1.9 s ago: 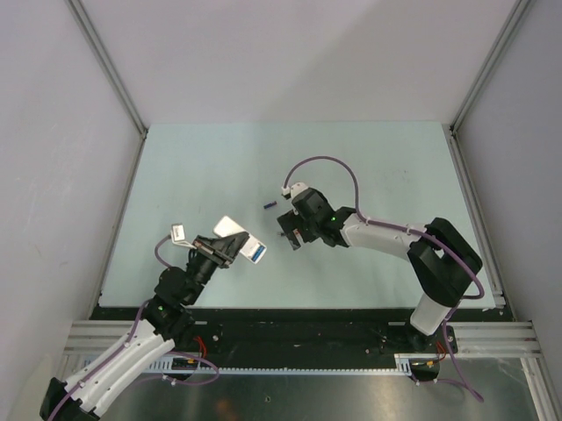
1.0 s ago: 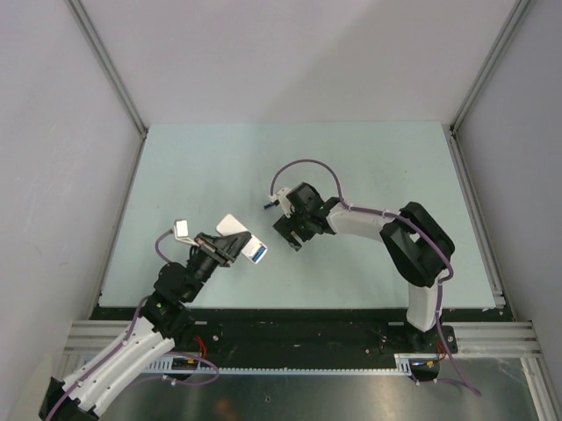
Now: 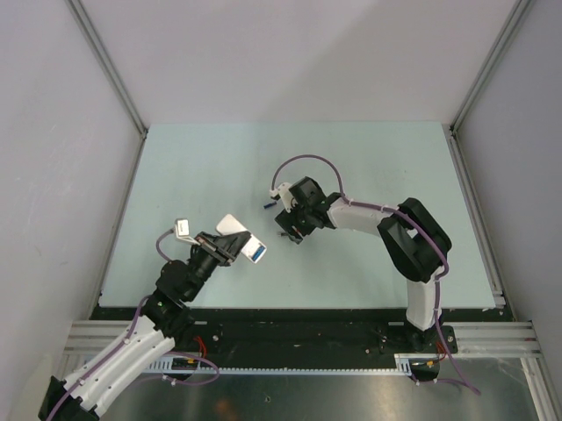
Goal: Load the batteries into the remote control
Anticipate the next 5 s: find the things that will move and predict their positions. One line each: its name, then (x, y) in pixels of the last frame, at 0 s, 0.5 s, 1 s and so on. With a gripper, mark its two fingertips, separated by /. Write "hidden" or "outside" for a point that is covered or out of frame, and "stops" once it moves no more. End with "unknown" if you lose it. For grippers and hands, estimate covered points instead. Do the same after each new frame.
white remote control: (241, 239) (241, 239) (241, 238) (258, 223) (271, 218) hidden hidden hidden hidden hidden hidden
robot's left gripper: (246, 232)/(248, 231) (245, 232)/(247, 231) (244, 231)/(246, 230) (262, 223)/(264, 221) (281, 216)/(283, 214) (291, 211)/(291, 209) stops

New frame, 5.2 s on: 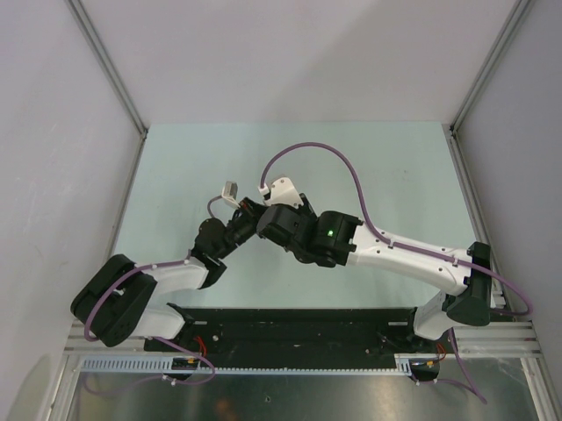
white remote control: hidden hidden hidden (259, 216) (246, 224) (244, 226) (242, 228) (240, 229) (240, 230) (242, 233) (244, 235)
red-orange battery: hidden (299, 261) (303, 304) (302, 315) (302, 315) hidden hidden hidden (324, 253) (319, 235) (313, 225)
robot's left gripper: (293, 211)/(293, 209) (293, 211)/(293, 209) (286, 206)/(286, 204) (266, 211)/(266, 209) (248, 216)/(248, 215) (246, 223)/(246, 222) (246, 223)/(246, 221) (245, 222)/(245, 221) (244, 222)/(244, 221) (248, 227)/(248, 225) (249, 229)/(250, 228)
robot's right gripper: (289, 230)/(304, 221) (288, 230)/(306, 220) (292, 224)/(311, 215) (318, 259)/(335, 254) (292, 304)/(303, 299) (292, 316)/(302, 312) (298, 314)/(306, 311) (304, 312)/(304, 312) (319, 252)/(319, 252) (321, 228)/(321, 228) (313, 218)/(313, 218)

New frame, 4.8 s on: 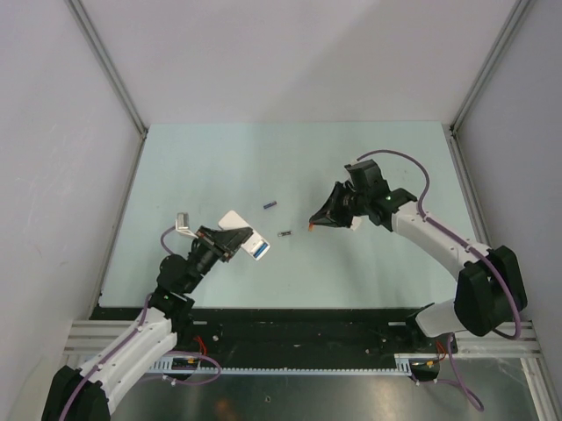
robot's right gripper: (313, 221)/(313, 221) (320, 220)/(320, 220) (323, 230)/(323, 230) (320, 230)/(322, 233) (319, 231)/(325, 237) (309, 232)/(332, 227) (310, 228)/(330, 218) (309, 233)/(328, 223) (308, 232)/(324, 223) stops

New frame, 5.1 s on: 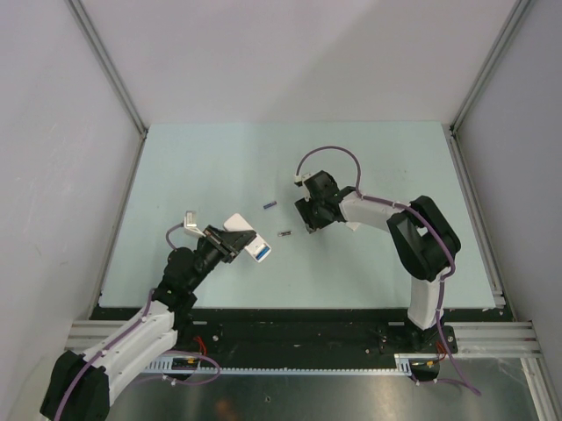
white remote control: (248, 238) (248, 238) (254, 232) (266, 224) (270, 222) hidden hidden hidden (270, 221) stops
robot's left gripper: (252, 232)/(253, 231) (252, 232)/(253, 231) (257, 228)/(259, 226) (277, 218)/(278, 216) (283, 212)/(283, 210) stops
robot's right gripper: (309, 229)/(321, 222) (312, 228)/(321, 223) (309, 221)/(321, 215) (297, 223)/(311, 216) (283, 227)/(296, 219) stops

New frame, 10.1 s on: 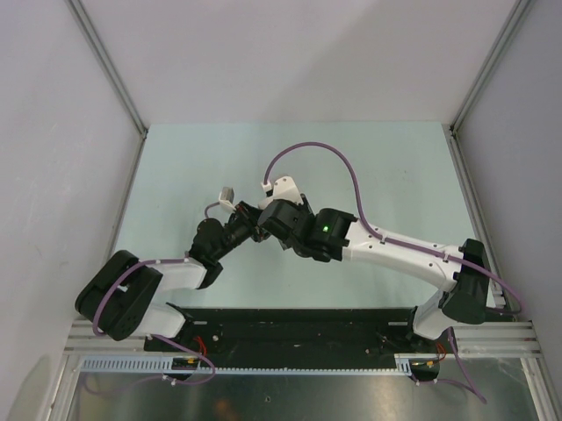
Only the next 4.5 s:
robot's right gripper: (287, 231)/(302, 223) (286, 231)/(302, 223) (283, 229)/(301, 220) (305, 211)/(325, 207) (307, 216)/(323, 219) (300, 214)/(313, 217) (292, 219)/(303, 223) (291, 219)/(300, 222) (289, 223)/(297, 226) (287, 222)/(297, 227)

